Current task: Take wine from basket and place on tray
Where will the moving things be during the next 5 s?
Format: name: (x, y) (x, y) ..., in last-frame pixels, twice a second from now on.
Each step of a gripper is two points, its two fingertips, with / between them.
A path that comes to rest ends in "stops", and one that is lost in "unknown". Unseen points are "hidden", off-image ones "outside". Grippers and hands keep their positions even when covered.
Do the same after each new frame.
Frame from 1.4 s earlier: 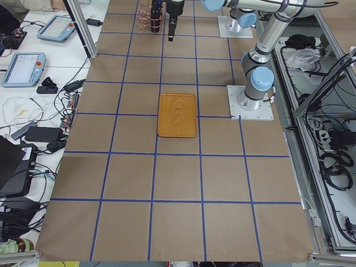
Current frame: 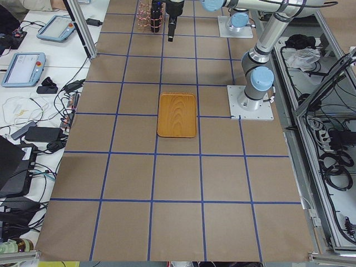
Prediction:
dark wine bottle: (157, 12) (157, 12) (157, 12) (157, 12) hidden hidden hidden hidden hidden (181, 34) (181, 43)
robot's right gripper: outside outside outside outside outside outside outside outside outside (183, 13)/(184, 10) (183, 36)/(185, 32)

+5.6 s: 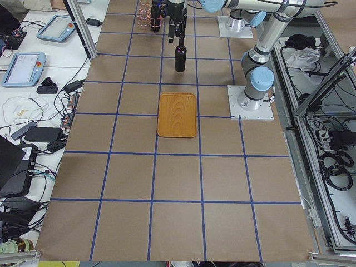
robot's left gripper: (171, 43)/(172, 31) (171, 43)/(173, 31) (172, 43)/(174, 32) (174, 40)/(173, 28) (177, 32)/(178, 21) (178, 33)/(179, 22) (180, 38)/(181, 28) (182, 42)/(183, 33) (182, 45)/(183, 36) (181, 44)/(182, 39) (181, 43)/(182, 40)
robot's right gripper: (181, 42)/(183, 38) (173, 31)/(177, 24) (170, 2)/outside outside stops

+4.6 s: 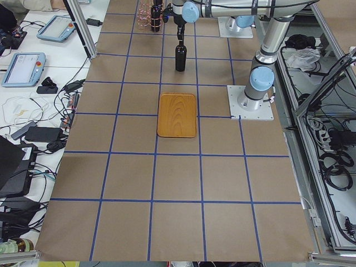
dark wine bottle: (180, 56) (174, 58) (168, 60) (166, 72) (169, 89) (175, 97) (176, 100) (176, 103) stops
robot's left gripper: (182, 44)/(182, 40) (180, 42)/(181, 39) (171, 40)/(172, 37) (164, 60)/(165, 56) (171, 77)/(172, 73) (174, 86)/(175, 81) (174, 90)/(175, 85) (174, 91)/(175, 86) (174, 92)/(175, 84) (170, 82)/(170, 69) (168, 52)/(168, 41)

